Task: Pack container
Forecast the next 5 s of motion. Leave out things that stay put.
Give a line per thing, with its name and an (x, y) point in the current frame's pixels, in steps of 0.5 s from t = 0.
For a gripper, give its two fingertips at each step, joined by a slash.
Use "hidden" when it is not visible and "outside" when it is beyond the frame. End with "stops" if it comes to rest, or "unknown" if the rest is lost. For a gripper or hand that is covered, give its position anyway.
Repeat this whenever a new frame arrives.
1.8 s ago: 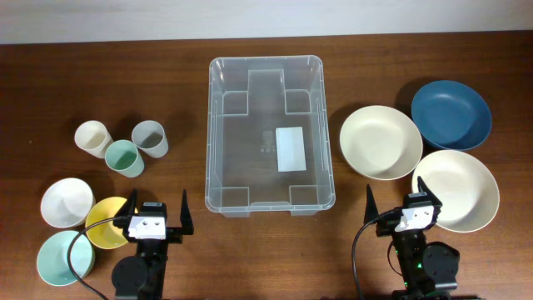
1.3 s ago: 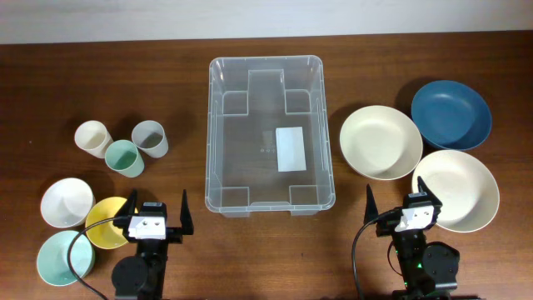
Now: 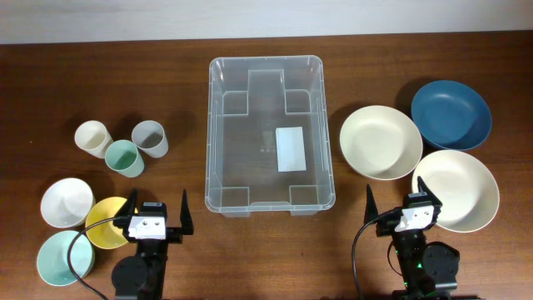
large cream bowl: (456, 191) (456, 191) (456, 191) (456, 191) (456, 191) (455, 190) (453, 188) (434, 173) (369, 127) (308, 92) (270, 106)
large cream bowl: (381, 142) (381, 142) (381, 142) (381, 142) (381, 142) (381, 142) (379, 141) (372, 137) stops
robot's left gripper: (137, 189)/(184, 190) (137, 189)/(183, 190) (124, 167)/(175, 167) (129, 146)/(180, 148) (128, 138)/(179, 141) (130, 137)/(180, 139) (128, 133)/(179, 136) (127, 131)/(179, 134) (127, 131)/(179, 134) (130, 132)/(181, 135) (124, 137)/(175, 137)
robot's right gripper: (369, 185)/(414, 179) (384, 182)/(428, 186) (418, 159)/(467, 176) (465, 157)/(497, 190) (489, 204)/(503, 244) (471, 206)/(483, 241) (461, 208)/(467, 222) (459, 215)/(459, 216) (473, 148)/(473, 148) (333, 80)/(333, 80) (306, 95)/(306, 95)

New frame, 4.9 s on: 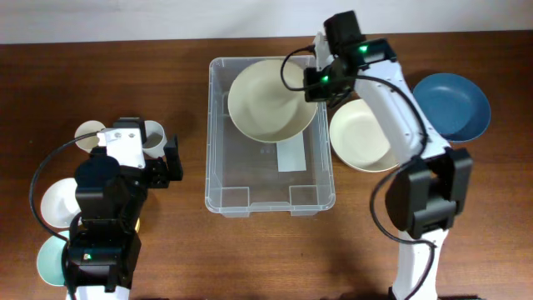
large cream bowl: (272, 101) (262, 127) stops
large cream bowl: (371, 135) (371, 135) (371, 135) (371, 135) (371, 135) (367, 136) (362, 139) stops
large blue bowl: (451, 107) (451, 107) (451, 107) (451, 107) (451, 107) (446, 107) (437, 107) stops
robot's right gripper: (307, 94)/(307, 94) (297, 91)/(314, 90) (452, 49)/(485, 71) (469, 124)/(491, 152) (454, 129)/(472, 154) (459, 139)/(459, 139) (462, 139)/(462, 139) (433, 66)/(433, 66) (489, 87)/(508, 107) (453, 119)/(479, 146) (448, 123)/(460, 137)

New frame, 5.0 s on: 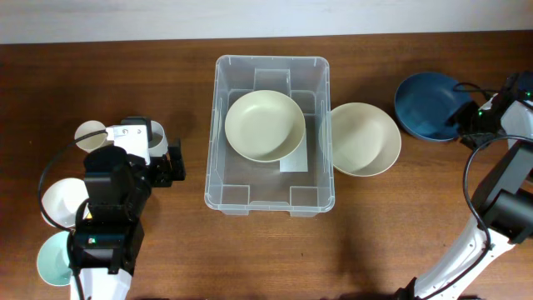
large blue bowl: (435, 106) (432, 105) (437, 97) (412, 74) (337, 65) (266, 98) (267, 115) (268, 122) stops
robot's right gripper: (448, 123)/(460, 137) (452, 133)/(452, 133) (456, 130)/(456, 130) (466, 90)/(466, 90) (334, 84)/(334, 84) (305, 94)/(305, 94) (296, 105)/(309, 104) (365, 52)/(393, 59) (437, 97)/(462, 120) (389, 146)/(410, 164) (391, 155)/(399, 162)

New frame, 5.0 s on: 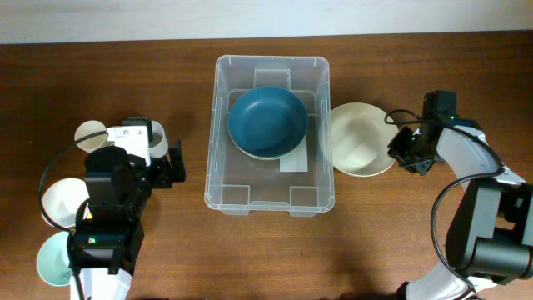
large cream bowl: (361, 139) (362, 140) (366, 125) (381, 73) (331, 94) (281, 114) (269, 119) (269, 118) (266, 118) stops
robot's left gripper: (130, 143)/(178, 142) (130, 143)/(178, 142) (130, 143)/(178, 142) (130, 143)/(178, 142) (130, 143)/(178, 142) (130, 143)/(178, 142) (131, 144)/(178, 143) (131, 144)/(178, 143) (131, 144)/(178, 143) (131, 144)/(178, 143) (118, 145)/(168, 141)
robot's right gripper: (390, 155)/(399, 162) (389, 161)/(393, 165) (388, 155)/(388, 155) (412, 79)/(412, 79) (322, 90)/(322, 90) (304, 102)/(315, 100) (375, 73)/(375, 73) (349, 93)/(349, 93) (327, 89)/(327, 89) (346, 100)/(348, 100) (410, 103)/(439, 113)

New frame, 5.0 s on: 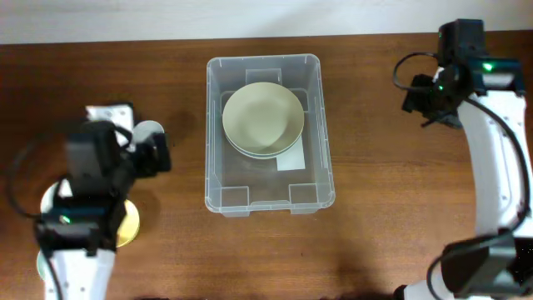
cream cup: hidden hidden (95, 139) (97, 140) (92, 126) (134, 111) (240, 108) (297, 145) (305, 167) (307, 181) (305, 183)
robot's left gripper: (112, 142)/(164, 138) (39, 138)/(85, 113) (50, 152)/(88, 128) (76, 157)/(98, 142) (89, 145)/(89, 145) (81, 92)/(81, 92) (238, 111)/(238, 111) (287, 149)/(287, 149) (294, 169)/(295, 169) (290, 182)/(291, 182) (275, 181)/(296, 184)
robot's right gripper: (411, 104)/(441, 115) (431, 141)/(466, 154) (434, 151)/(473, 164) (431, 148)/(469, 161) stops

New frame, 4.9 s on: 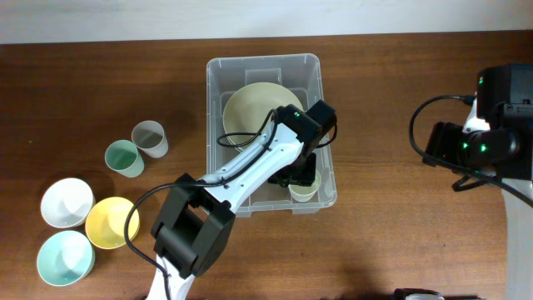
green cup: (124, 158) (124, 158) (124, 158) (124, 158) (124, 158) (123, 155) (126, 134) (177, 105) (268, 149) (304, 174) (303, 179)
robot's left gripper: (279, 182)/(299, 183) (212, 123)/(250, 118) (82, 154)/(116, 128) (93, 181)/(120, 154) (99, 182)/(126, 158) (110, 166)/(115, 162) (104, 151)/(104, 151) (173, 106)/(173, 106) (289, 156)/(289, 156) (281, 162)/(300, 164) (205, 129)/(238, 123)

